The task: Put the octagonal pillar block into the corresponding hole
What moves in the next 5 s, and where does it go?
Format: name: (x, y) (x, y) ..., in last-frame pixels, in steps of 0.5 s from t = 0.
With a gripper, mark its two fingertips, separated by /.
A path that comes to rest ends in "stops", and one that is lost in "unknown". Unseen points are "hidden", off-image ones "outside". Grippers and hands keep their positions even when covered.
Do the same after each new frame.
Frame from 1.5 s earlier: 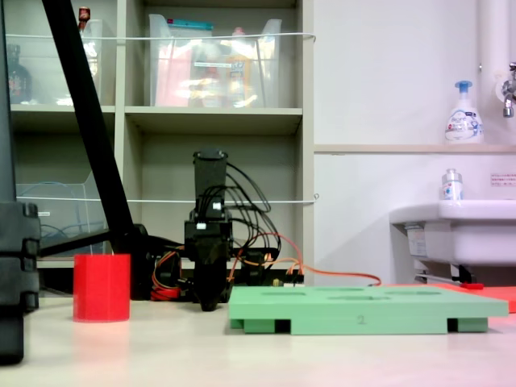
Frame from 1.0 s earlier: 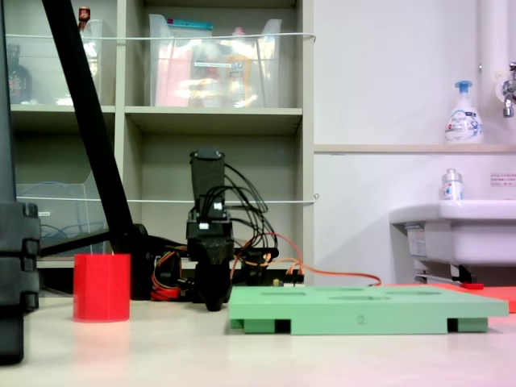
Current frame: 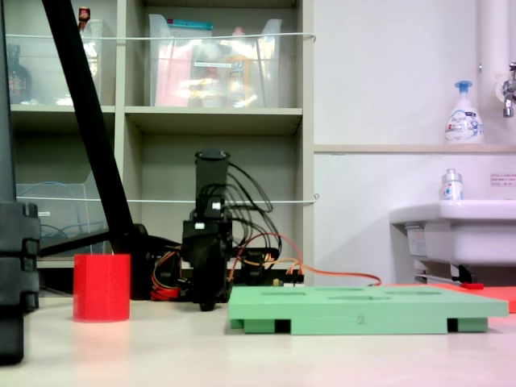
red octagonal pillar block: (102, 288) (102, 288) (102, 288) (102, 288) (102, 288) (102, 288) (102, 287) (102, 285) (119, 268) (196, 225) (266, 215)
black robot gripper: (204, 310)/(210, 310) (172, 267)/(200, 276) (139, 224)/(191, 242) (99, 197)/(170, 235) (65, 215)/(149, 261) (53, 245)/(136, 287) (58, 271)/(135, 295) (65, 270)/(135, 287) (94, 249)/(158, 264) (171, 208)/(234, 221) (238, 203)/(300, 208)

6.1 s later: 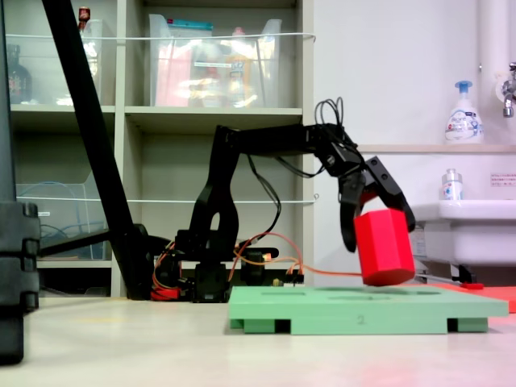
red octagonal pillar block: (385, 248) (395, 254) (406, 260) (409, 264) (411, 263) (412, 262) (411, 259) (411, 262) (410, 271) (410, 285) (410, 288)
black robot gripper: (352, 251)/(410, 231) (362, 259)/(421, 238) (373, 268)/(432, 245) (376, 272)/(435, 249) (377, 269)/(436, 249) (377, 268)/(437, 250) (377, 263)/(436, 245) (376, 266)/(435, 248) (376, 275)/(436, 257) (368, 270)/(437, 252) (316, 194)/(395, 188)

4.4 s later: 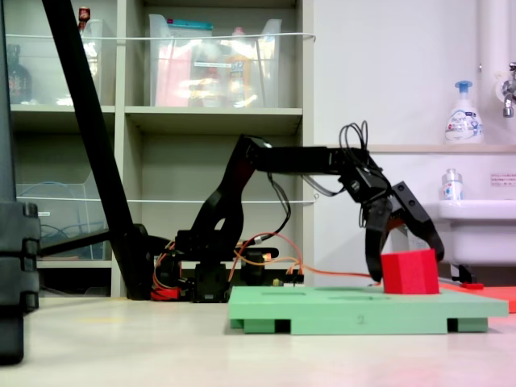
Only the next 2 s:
black robot gripper: (377, 281)/(439, 260) (331, 224)/(427, 216) (256, 76)/(264, 73) (225, 206)/(231, 204) (200, 310)/(206, 309)

